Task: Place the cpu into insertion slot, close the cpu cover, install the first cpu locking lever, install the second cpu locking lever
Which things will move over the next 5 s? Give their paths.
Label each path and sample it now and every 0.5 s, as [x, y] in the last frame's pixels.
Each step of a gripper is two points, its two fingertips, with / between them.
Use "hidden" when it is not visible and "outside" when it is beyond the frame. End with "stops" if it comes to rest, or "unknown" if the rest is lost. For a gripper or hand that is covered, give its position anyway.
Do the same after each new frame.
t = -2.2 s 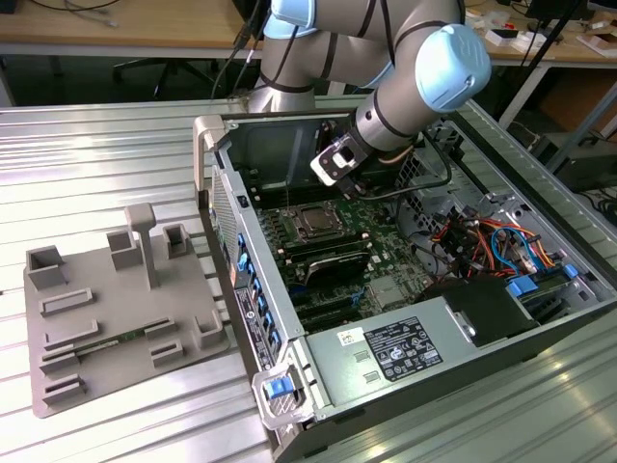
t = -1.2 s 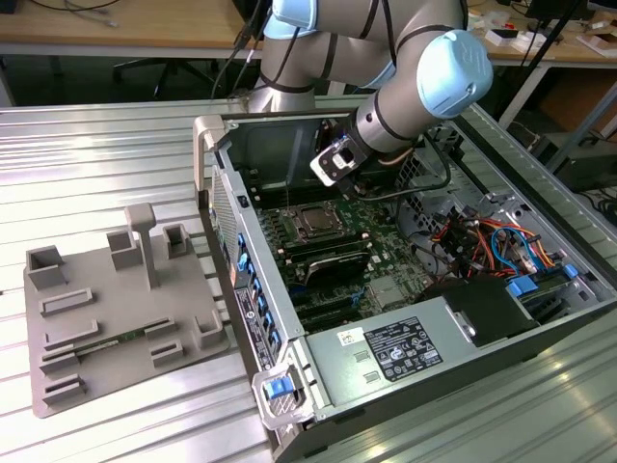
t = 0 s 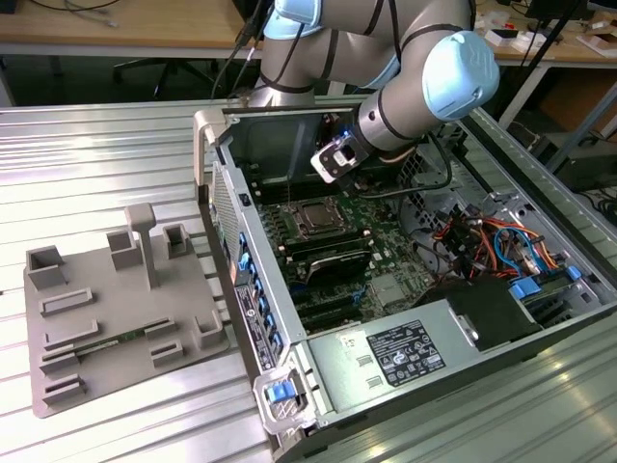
gripper: [313, 167]/[313, 166] [316, 177]/[316, 176] [320, 191]/[320, 190] [326, 203]/[325, 203] [330, 203]/[330, 203] [334, 197]/[334, 197] [337, 196]/[337, 196] [341, 195]/[341, 195] stops

